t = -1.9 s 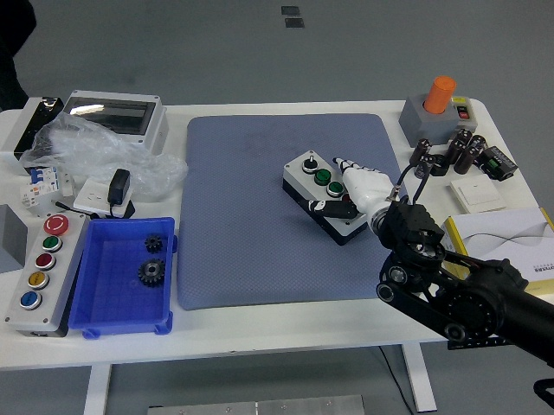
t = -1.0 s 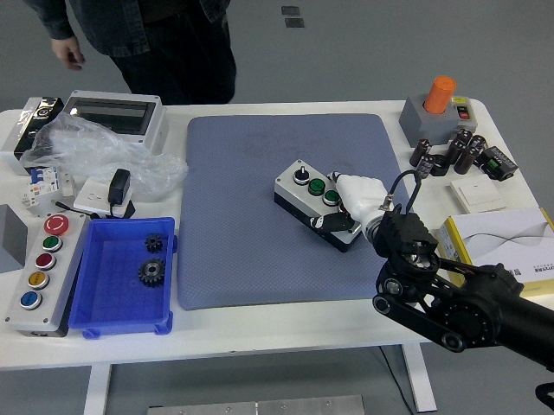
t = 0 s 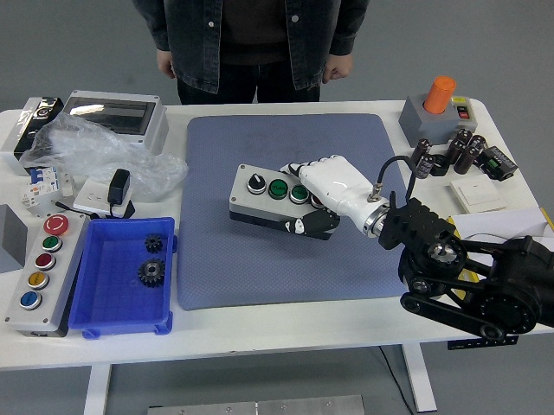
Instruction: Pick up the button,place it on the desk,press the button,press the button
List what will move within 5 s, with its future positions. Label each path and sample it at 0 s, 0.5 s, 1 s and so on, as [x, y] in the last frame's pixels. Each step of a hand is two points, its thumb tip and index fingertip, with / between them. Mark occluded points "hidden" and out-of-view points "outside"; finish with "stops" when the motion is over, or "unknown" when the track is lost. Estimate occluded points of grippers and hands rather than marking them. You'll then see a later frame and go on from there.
grey four-button control box: [283, 201] [284, 210] [288, 215] [297, 214] [302, 211] [311, 212] [318, 207] stops
white and black robot hand: [280, 225]/[281, 169] [284, 232]/[276, 180] [292, 236]/[278, 186] [303, 233]/[287, 186] [309, 231]/[291, 185] [313, 232]/[301, 185] [318, 227]/[310, 180] [319, 228]/[312, 181] [315, 228]/[312, 181] [313, 230]/[307, 179] [303, 214]/[303, 159]
human hand on the left: [173, 75]/[171, 78] [176, 87]/[171, 88] [178, 93]/[171, 93] stops

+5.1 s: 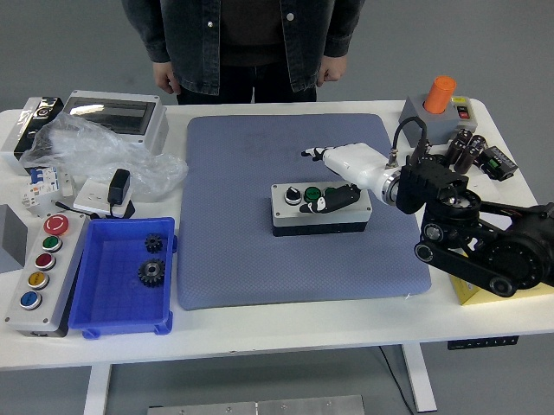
white and black robot hand: [300, 209]/[302, 154] [327, 177]/[340, 108] [360, 196]/[355, 150] [368, 205]/[354, 179] [366, 209]/[350, 189] [369, 196]/[353, 174] [358, 159]/[346, 131] [332, 140]/[338, 97] [350, 128]/[358, 87] [415, 101]/[397, 87] [463, 90]/[428, 91]
human hand on the left: [179, 93]/[172, 93] [179, 94]/[172, 94] [179, 94]/[172, 94] [179, 94]/[172, 94] [176, 89]/[169, 89] [141, 59]/[135, 58] [97, 26]/[93, 23] outside outside outside outside
human hand on the right: [318, 86]/[325, 81] [318, 86]/[325, 82] [318, 87]/[325, 82] [318, 87]/[325, 83] [316, 86]/[323, 82] [275, 84]/[282, 84] [220, 86]/[227, 91] outside outside outside outside

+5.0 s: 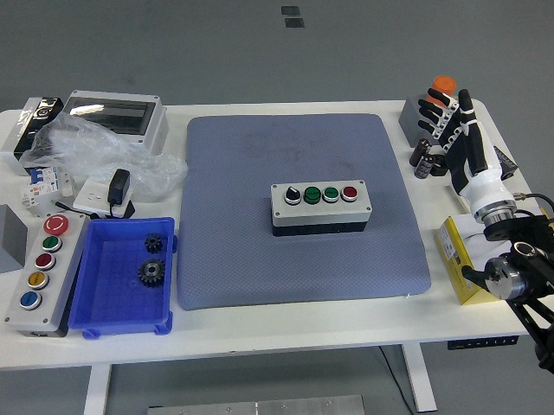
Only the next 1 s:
white and black robot hand: [463, 90]/[428, 91] [488, 82]/[444, 83] [537, 52]/[485, 50]

